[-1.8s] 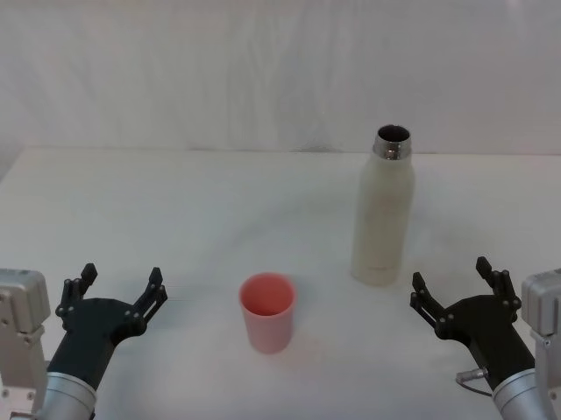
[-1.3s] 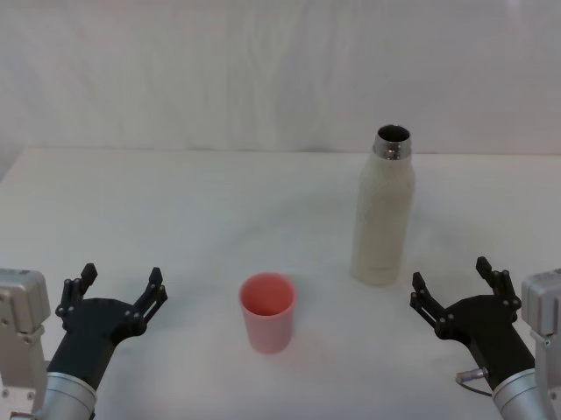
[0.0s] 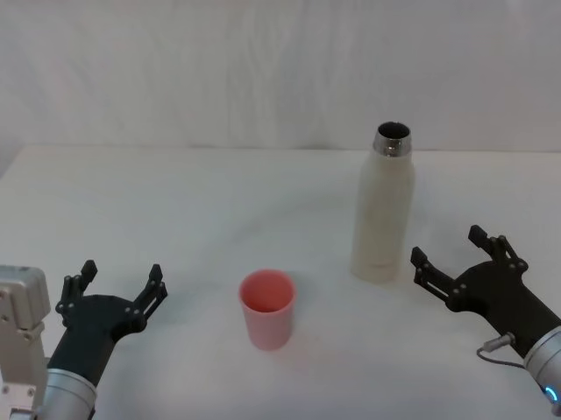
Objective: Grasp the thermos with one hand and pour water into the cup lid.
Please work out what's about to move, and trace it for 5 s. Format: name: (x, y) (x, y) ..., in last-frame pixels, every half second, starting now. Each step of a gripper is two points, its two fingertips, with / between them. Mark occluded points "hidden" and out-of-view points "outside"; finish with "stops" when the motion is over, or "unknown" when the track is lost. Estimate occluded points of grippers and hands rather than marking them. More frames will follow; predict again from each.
robot's right gripper: (417, 256)/(472, 238) (403, 260)/(454, 243) (389, 248)/(438, 231) (383, 236)/(432, 219) (373, 229)/(421, 212) (367, 226)/(415, 208) (363, 222)/(411, 205) (362, 219)/(409, 202) (359, 216)/(407, 200) (357, 212)/(404, 197) (356, 210)/(403, 195)

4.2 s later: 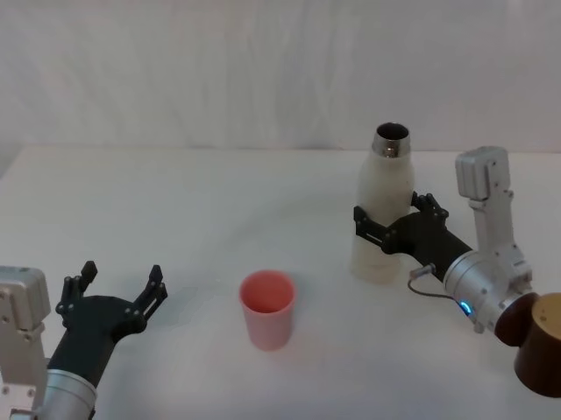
cream thermos with steel neck: (383, 209) (383, 210) (384, 211) (384, 212) (393, 205) (405, 200) (398, 207) (380, 220) (370, 231) (369, 237) (368, 242)
robot's right gripper: (358, 215)/(406, 199) (357, 210)/(404, 196) (357, 210)/(402, 196) (357, 210)/(403, 196) (365, 204)/(412, 188) (378, 208)/(427, 179) (369, 221)/(415, 182) (357, 243)/(394, 195) (349, 256)/(378, 205) (349, 264)/(373, 211) (349, 273)/(366, 219)

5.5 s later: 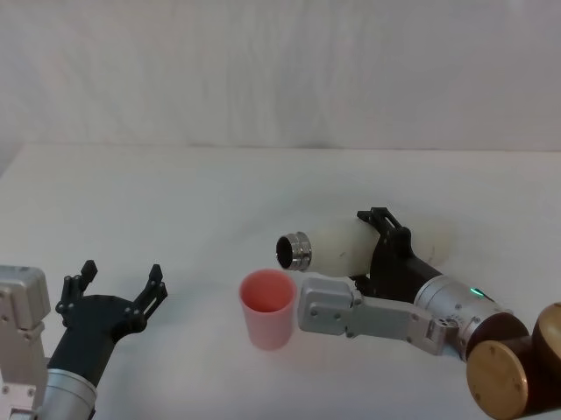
robot's right gripper: (350, 275)/(363, 222) (351, 274)/(362, 221) (351, 273)/(360, 220) (350, 273)/(358, 220) (350, 272)/(357, 219) (349, 273)/(355, 220) (353, 275)/(357, 223) (352, 270)/(356, 218) (351, 269)/(353, 217) stops

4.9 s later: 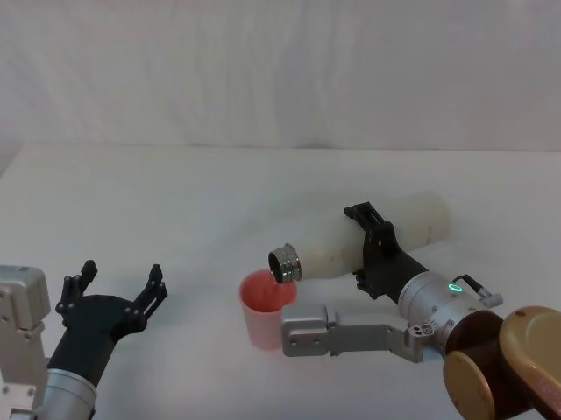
cream thermos with steel neck: (364, 237) (364, 239) (367, 237) (372, 232) (377, 228) (391, 209) (389, 198) (375, 199) (357, 205) (338, 211) (335, 216)
robot's right gripper: (350, 269)/(350, 218) (351, 268)/(351, 217) (350, 268)/(350, 216) (352, 266)/(354, 214) (358, 252)/(375, 198) (371, 230)/(409, 182) (366, 212)/(413, 176) (342, 204)/(390, 177) (320, 206)/(366, 183) (307, 216)/(353, 195) (309, 221)/(354, 200)

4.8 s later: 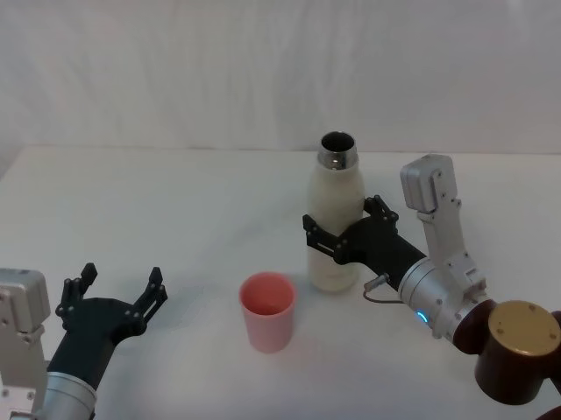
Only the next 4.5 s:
robot's right gripper: (308, 220)/(353, 199) (309, 223)/(354, 203) (309, 227)/(354, 208) (310, 228)/(355, 209) (309, 228)/(356, 208) (309, 228)/(356, 208) (307, 224)/(354, 203) (311, 226)/(359, 205) (317, 237)/(365, 216) (329, 258)/(379, 237)

